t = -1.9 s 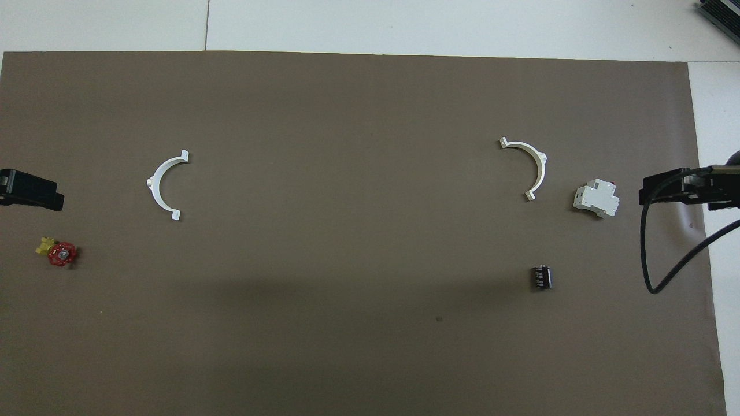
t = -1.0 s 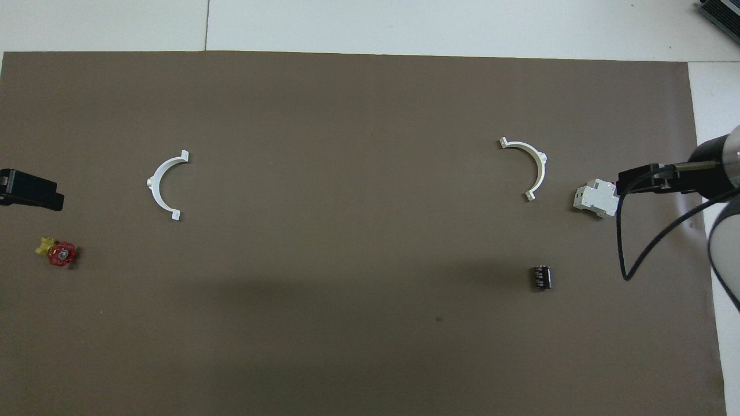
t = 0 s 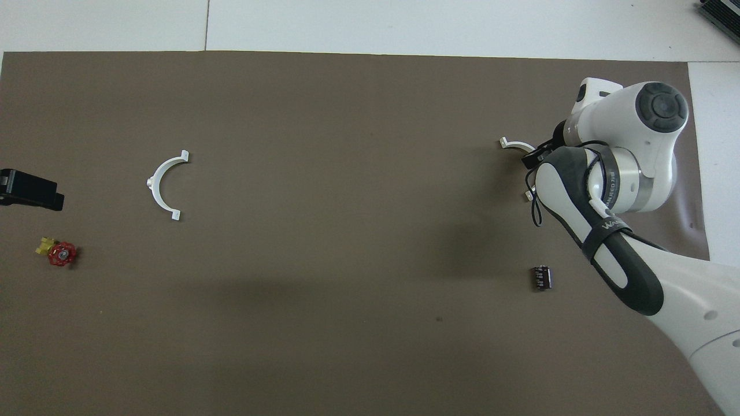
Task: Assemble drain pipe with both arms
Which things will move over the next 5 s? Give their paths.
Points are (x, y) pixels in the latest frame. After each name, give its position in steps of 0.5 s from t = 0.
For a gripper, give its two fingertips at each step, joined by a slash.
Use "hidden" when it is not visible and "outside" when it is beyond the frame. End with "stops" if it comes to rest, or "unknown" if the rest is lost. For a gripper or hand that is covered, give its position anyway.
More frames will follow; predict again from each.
white half-ring pipe clamp: (525, 169) (525, 169) (522, 172) (488, 170) (418, 189) (388, 213) (376, 225) stops
robot's left gripper: (54, 202)/outside (54, 202)/outside (54, 202)/outside (54, 202)/outside (54, 202)/outside (61, 202)/outside (74, 192)/(10, 190) (112, 189)/(58, 188) (136, 179)/(91, 179) (158, 177)/(120, 177) (163, 176)/(129, 176)
robot's right gripper: (559, 138)/(528, 158) (551, 149)/(527, 166) (539, 156)/(531, 161) (511, 160)/(502, 163) (433, 187)/(423, 188) (404, 212)/(395, 213) (394, 221)/(385, 222) (393, 224)/(384, 226) (402, 220)/(374, 223) (468, 191)/(421, 189) (580, 184)/(527, 174)

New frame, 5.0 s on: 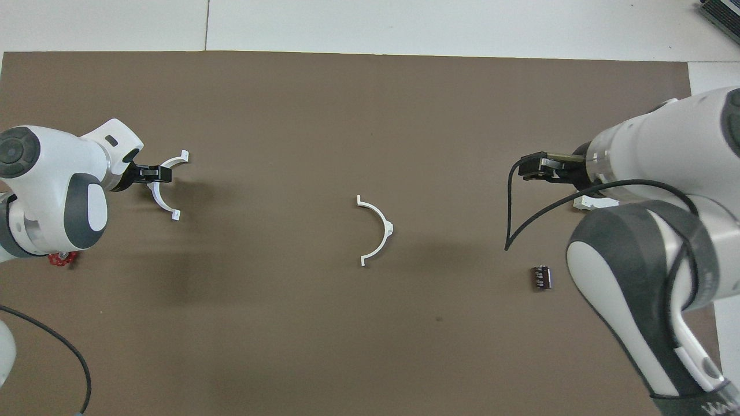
white half-ring pipe clamp: (168, 185) (168, 185) (168, 185) (167, 181) (174, 171) (237, 178) (290, 196) (316, 212) (333, 222) (339, 226) (343, 228)
robot's left gripper: (163, 176)/(129, 176) (163, 176)/(132, 177) (162, 177)/(134, 178) (157, 178)/(144, 179) (162, 168)/(153, 168) (226, 174)/(217, 173) (280, 193)/(271, 193) (310, 215)/(301, 216) (325, 222)/(316, 223) (328, 224)/(320, 224) (333, 227)/(324, 227)
robot's right gripper: (575, 184)/(523, 174) (692, 189)/(626, 180) (706, 200)/(639, 193) (707, 205)/(640, 201) stops

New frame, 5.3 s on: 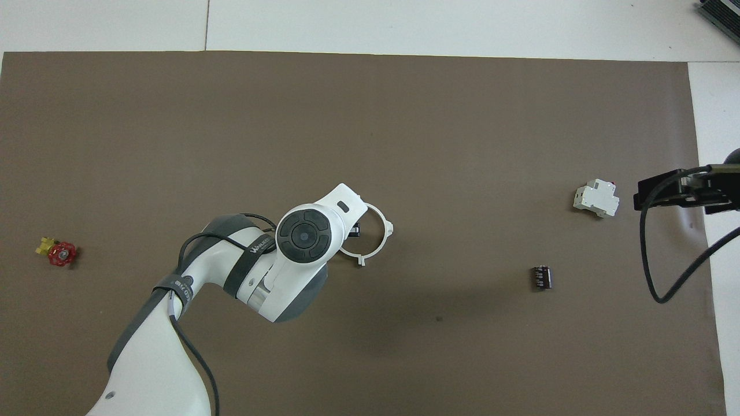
robot's left gripper: (333, 227)/(324, 227) (333, 227)/(324, 227) (333, 227)/(324, 227) (333, 227)/(324, 227) (333, 227)/(324, 228) (344, 231)/(310, 233) (339, 216)/(298, 220) (289, 214)/(244, 215) (225, 210)/(176, 207) (134, 208)/(80, 202) (57, 186)/outside

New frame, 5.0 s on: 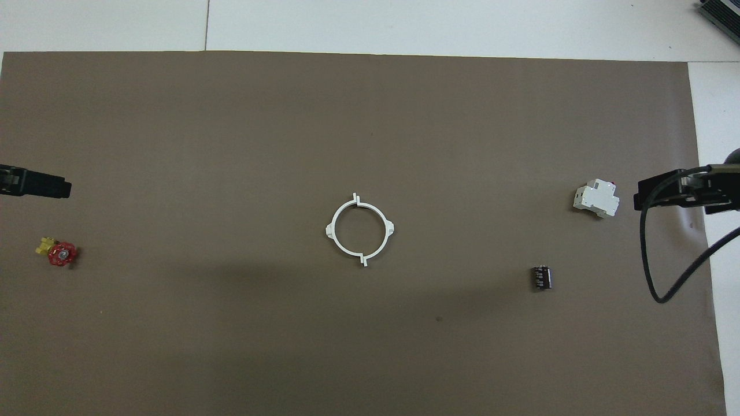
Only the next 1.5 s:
robot's left gripper: (59, 187)/outside (44, 181)/outside (49, 185)/outside (56, 193)/outside

